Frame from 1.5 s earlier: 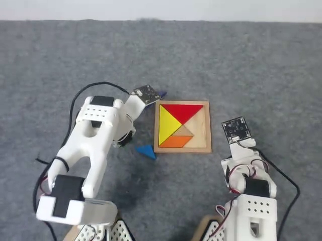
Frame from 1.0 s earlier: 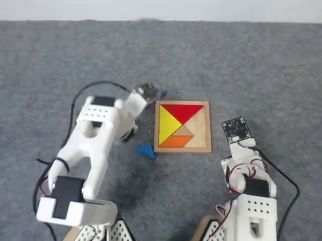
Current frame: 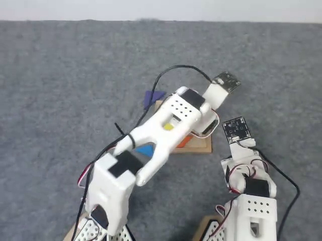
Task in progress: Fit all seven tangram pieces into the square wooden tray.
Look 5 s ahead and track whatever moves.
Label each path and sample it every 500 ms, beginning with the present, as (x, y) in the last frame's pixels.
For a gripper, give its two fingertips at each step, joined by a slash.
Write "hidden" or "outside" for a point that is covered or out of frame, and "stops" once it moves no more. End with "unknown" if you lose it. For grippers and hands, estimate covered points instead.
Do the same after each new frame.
left gripper: (189, 120)/(200, 131) (187, 119)/(199, 129) (185, 117)/(197, 127) (162, 125)/(174, 134) (138, 133)/(150, 142) (124, 141)/(135, 149) (137, 146)/(147, 156) (141, 146)/(150, 158) (140, 144)/(148, 157) (138, 143)/(145, 157) (137, 142)/(142, 156)

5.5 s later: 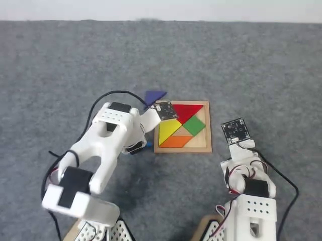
small blue triangle piece: (142, 145) hidden hidden hidden (145, 143) hidden hidden (138, 133) hidden hidden hidden
left gripper: (134, 141)/(138, 154) (138, 140)/(142, 154) (142, 140)/(147, 155) (140, 139)/(144, 152) (138, 138)/(141, 149) (137, 136)/(140, 147) (135, 134)/(138, 145) (132, 132)/(135, 143) (154, 129)/(160, 138) (176, 120)/(184, 126) (194, 107)/(204, 110)
right gripper: (229, 157)/(236, 155) (229, 157)/(235, 155) (228, 157)/(235, 155) (228, 157)/(234, 155) (228, 157)/(234, 155) (228, 157)/(234, 155) (228, 157)/(234, 155) (228, 157)/(234, 155) (228, 157)/(234, 155) (233, 158)/(240, 156) (242, 158)/(249, 157)

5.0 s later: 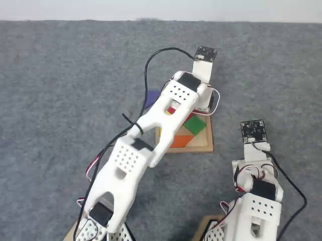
purple triangle piece: (152, 98) (152, 98) (152, 98) (152, 98) (152, 98) hidden hidden (152, 98) (152, 97) (149, 98) (136, 107)
left gripper: (194, 107)/(204, 110) (194, 109)/(204, 112) (196, 112)/(206, 115) (196, 113)/(207, 115) (182, 98)/(195, 101) (158, 82)/(171, 86) (149, 89)/(160, 96) (144, 93)/(154, 102) (145, 93)/(155, 101) (144, 94)/(152, 102) (131, 102)/(139, 110)

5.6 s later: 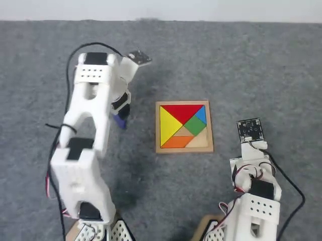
purple triangle piece: (120, 117) (118, 117) (116, 118) (113, 125) (110, 133) (101, 130) (100, 130) hidden hidden hidden (191, 140)
left gripper: (115, 111)/(124, 119) (115, 111)/(124, 118) (115, 112)/(124, 118) (110, 118)/(119, 124) (104, 125)/(112, 132) (101, 126)/(114, 135) (108, 126)/(118, 132) (150, 126)/(159, 132) (177, 127)/(187, 134) (182, 131)/(191, 138) (188, 135)/(197, 142)

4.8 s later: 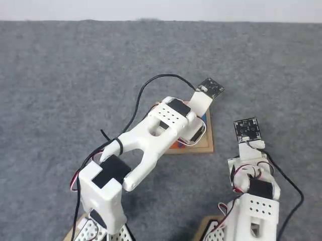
purple triangle piece: (189, 139) (195, 141) (199, 142) (198, 142) (198, 142) (198, 142) (198, 142) (200, 140) stops
left gripper: (185, 134)/(194, 141) (191, 136)/(200, 143) (193, 135)/(203, 143) (189, 131)/(201, 140) (187, 133)/(198, 142) (186, 135)/(196, 144) (179, 143)/(190, 151) (184, 142)/(194, 150) (148, 130)/(159, 133) (101, 116)/(113, 113) (88, 127)/(98, 126)

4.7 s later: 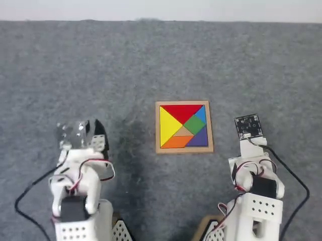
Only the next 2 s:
left gripper: (88, 120)/(97, 119) (88, 132)/(98, 131) (93, 149)/(103, 148) stops

